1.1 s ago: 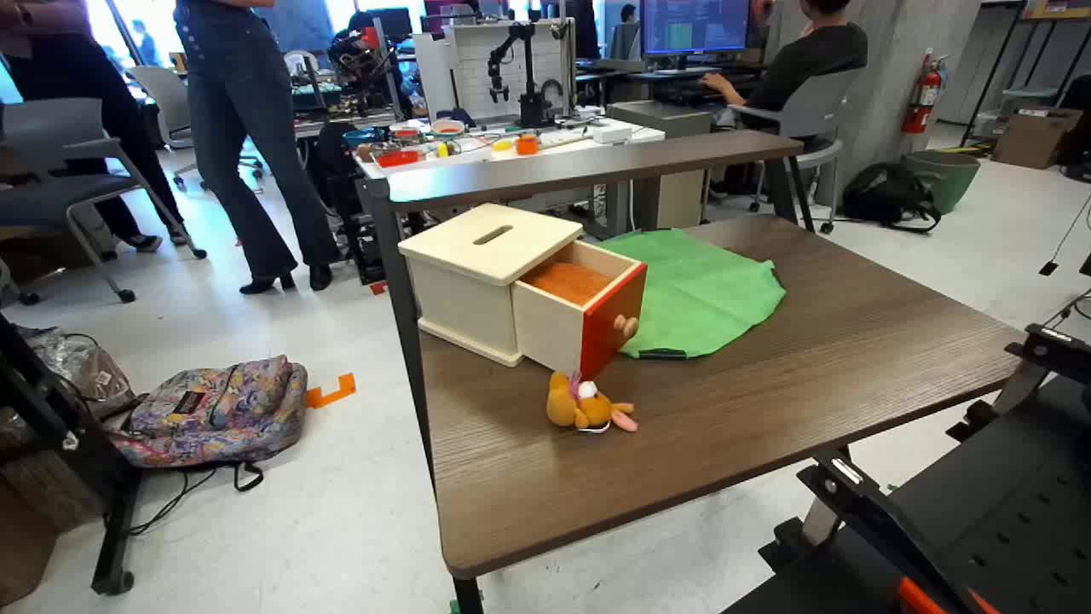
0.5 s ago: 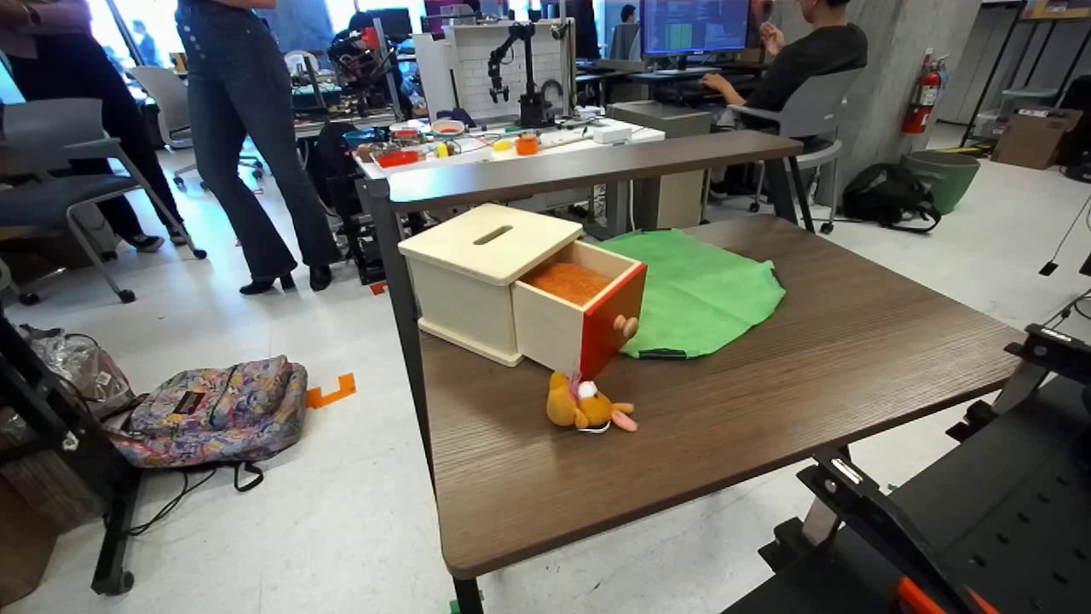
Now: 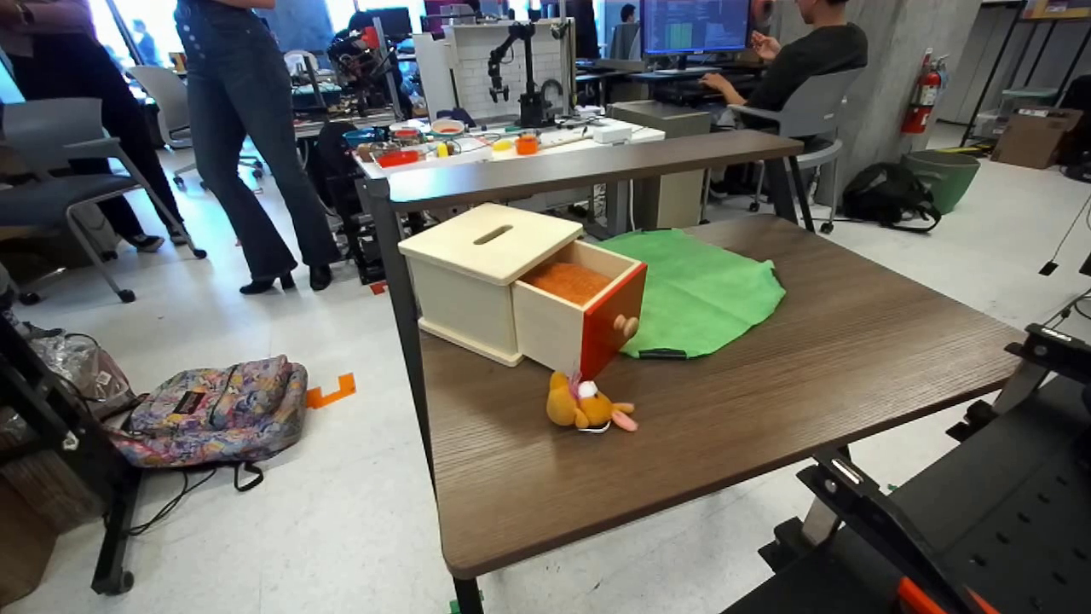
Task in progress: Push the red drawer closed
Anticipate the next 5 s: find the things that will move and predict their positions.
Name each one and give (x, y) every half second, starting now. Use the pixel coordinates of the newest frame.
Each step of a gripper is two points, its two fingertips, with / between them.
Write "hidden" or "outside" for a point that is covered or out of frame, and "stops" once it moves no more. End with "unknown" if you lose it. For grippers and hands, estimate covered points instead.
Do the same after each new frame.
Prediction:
gripper: outside (895, 94)/(837, 121) (812, 193)/(769, 228) (747, 264)/(709, 305) (749, 264)/(711, 305) (721, 278)/(688, 319) (699, 298)/(664, 339) (684, 317)/(647, 360) (648, 324)/(620, 354) (640, 331)/(628, 344) (638, 329)/(625, 342)

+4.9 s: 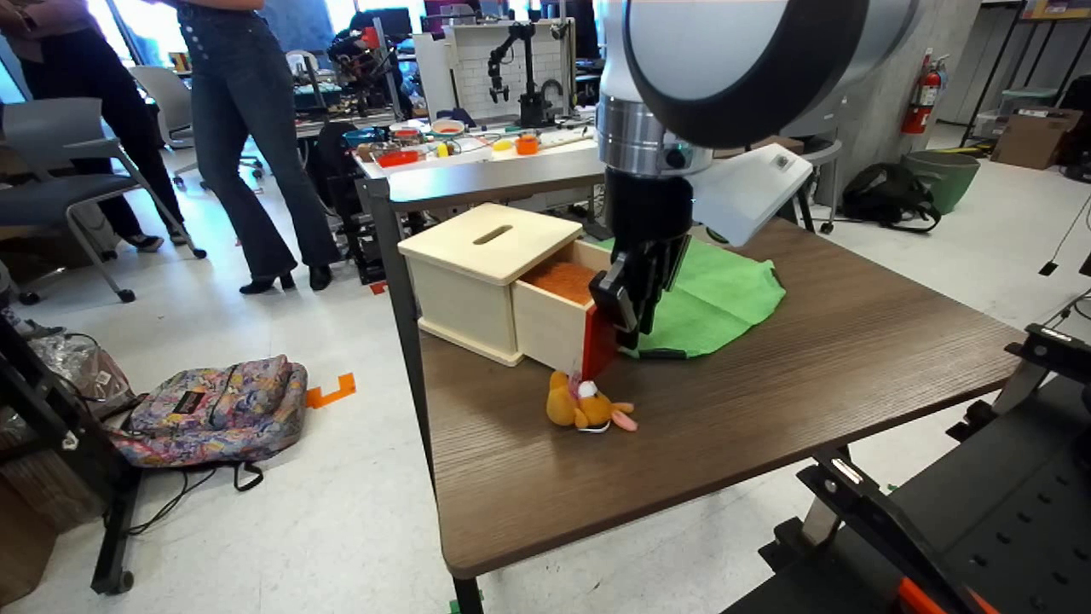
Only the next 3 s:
red-fronted wooden drawer: (576, 307) (558, 302) (545, 297) (526, 292) (517, 289) (512, 287) (507, 285)
gripper: (639, 330)/(627, 343) (621, 315)/(608, 328) (612, 307)/(599, 320) (593, 302)/(580, 313) (565, 295)/(552, 306) (581, 280)/(550, 305) (590, 269)/(545, 305)

